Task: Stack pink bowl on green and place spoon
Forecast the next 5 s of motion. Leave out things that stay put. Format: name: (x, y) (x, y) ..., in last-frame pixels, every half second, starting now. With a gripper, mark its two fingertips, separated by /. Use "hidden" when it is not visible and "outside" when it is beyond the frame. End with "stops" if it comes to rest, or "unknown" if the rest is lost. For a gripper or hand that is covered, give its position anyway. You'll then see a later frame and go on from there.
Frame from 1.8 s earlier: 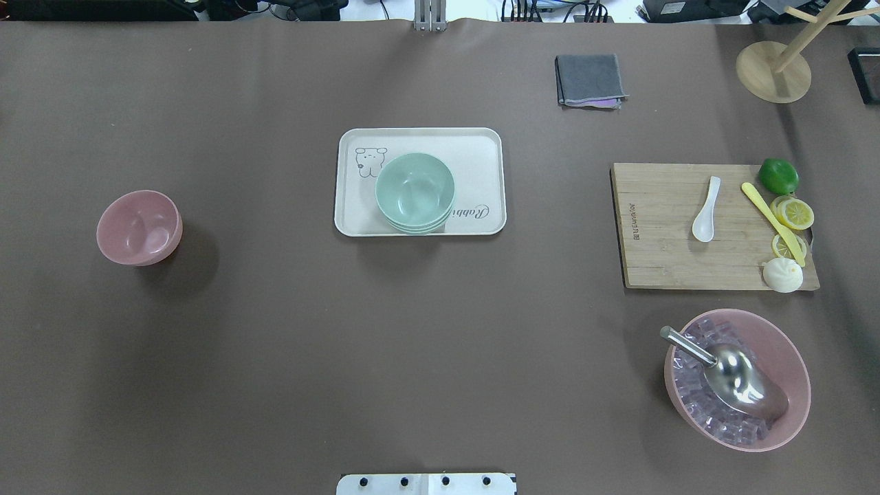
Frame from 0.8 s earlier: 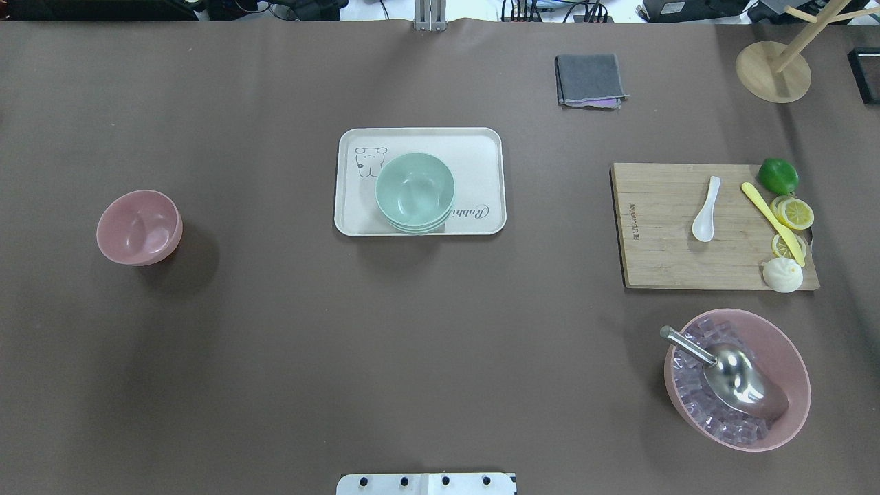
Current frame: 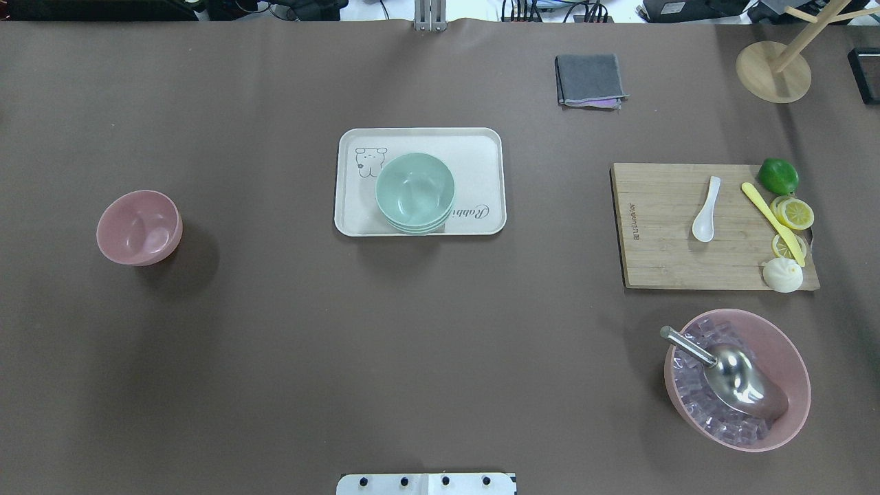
small pink bowl: (139, 228) (139, 228) (139, 228) (139, 228) (139, 228) (139, 228) (172, 222) (265, 182) (357, 144) (399, 147) (412, 156)
robot's left gripper: outside outside outside (0, 193)/(51, 197) (66, 225)/(109, 229) (87, 233)/(118, 236) (136, 221)/(138, 221) (230, 164)/(232, 163) (318, 154)/(320, 153) (358, 158)/(361, 157) (371, 167)/(373, 166)
robot's right gripper: outside outside (879, 176)/outside (820, 184)/(867, 178) (771, 195)/(818, 191) (759, 193)/(803, 189) (750, 190)/(789, 188) (722, 205)/(761, 204) (702, 200)/(738, 206) (693, 195)/(724, 202) (702, 203)/(715, 205)

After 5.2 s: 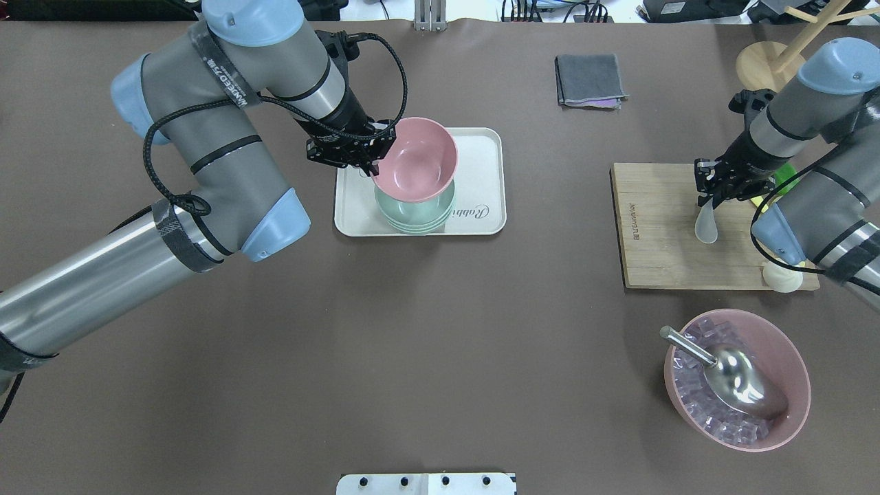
small pink bowl: (414, 159) (413, 170) (413, 180) stops
white ceramic spoon: (707, 217) (646, 193) (585, 168) (532, 162) (485, 173) (438, 184) (429, 186) stops
robot's left gripper: (372, 170)/(374, 169) (372, 179)/(383, 177) (307, 162)/(355, 155) (167, 152)/(214, 150) (139, 150)/(186, 150) (139, 151)/(186, 150) (121, 145)/(168, 144) (19, 140)/(66, 148) outside outside outside
robot's right gripper: (702, 203)/(711, 204) (683, 186)/(692, 188) (610, 149)/(619, 152) (500, 141)/(508, 146) (433, 149)/(440, 154) (448, 151)/(472, 168) (606, 118)/(651, 143) (761, 133)/(808, 140) (834, 143)/outside (852, 143)/outside (859, 145)/outside

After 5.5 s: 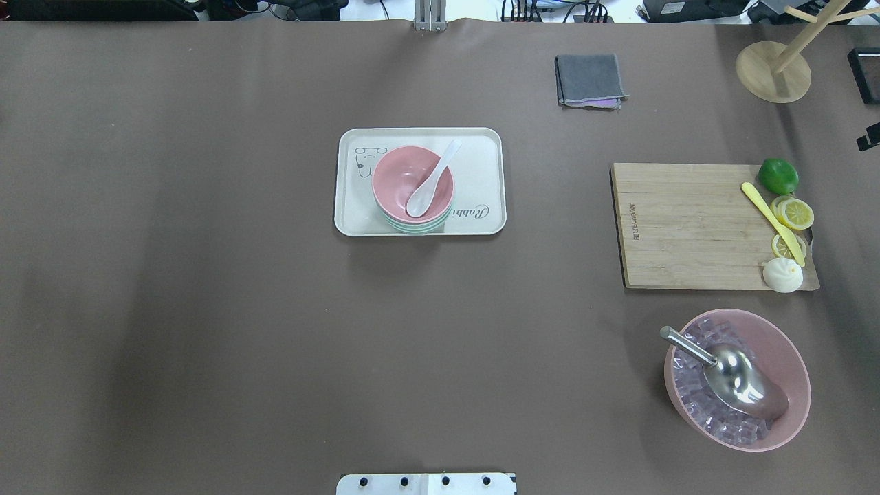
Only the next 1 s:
robot's right gripper: (863, 146)/outside (872, 159)/outside (867, 170)/outside

